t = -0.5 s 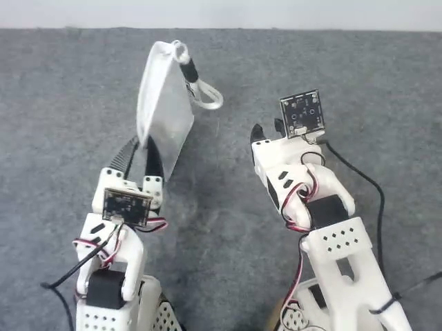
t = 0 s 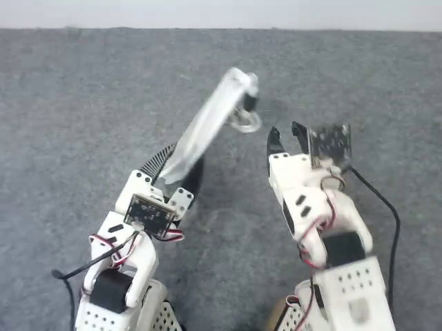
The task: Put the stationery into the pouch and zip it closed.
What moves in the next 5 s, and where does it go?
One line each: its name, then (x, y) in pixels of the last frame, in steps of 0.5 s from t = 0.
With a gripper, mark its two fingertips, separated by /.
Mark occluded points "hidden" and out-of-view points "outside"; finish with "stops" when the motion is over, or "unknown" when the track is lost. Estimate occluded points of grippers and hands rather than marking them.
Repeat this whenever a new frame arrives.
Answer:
translucent zipper pouch: (205, 132) (218, 154) (231, 176) (244, 197) stops
left gripper: (181, 141)/(200, 147) (169, 146)/(197, 152) (157, 150)/(193, 157) (146, 155)/(189, 163) (133, 142)/(149, 144) (132, 142)/(136, 142) (138, 150)/(142, 150) (115, 143)/(118, 143) (124, 158)/(127, 158) (132, 192)/(136, 192) (134, 204)/(139, 204)
right gripper: (274, 127)/(294, 122) (275, 127)/(295, 122) (277, 127)/(297, 122) (279, 127)/(299, 121) (279, 125)/(288, 123) (282, 128)/(286, 128) (285, 134)/(289, 134) (284, 148)/(287, 148) (297, 152)/(300, 152) (291, 203)/(295, 201) (290, 218)/(294, 216)

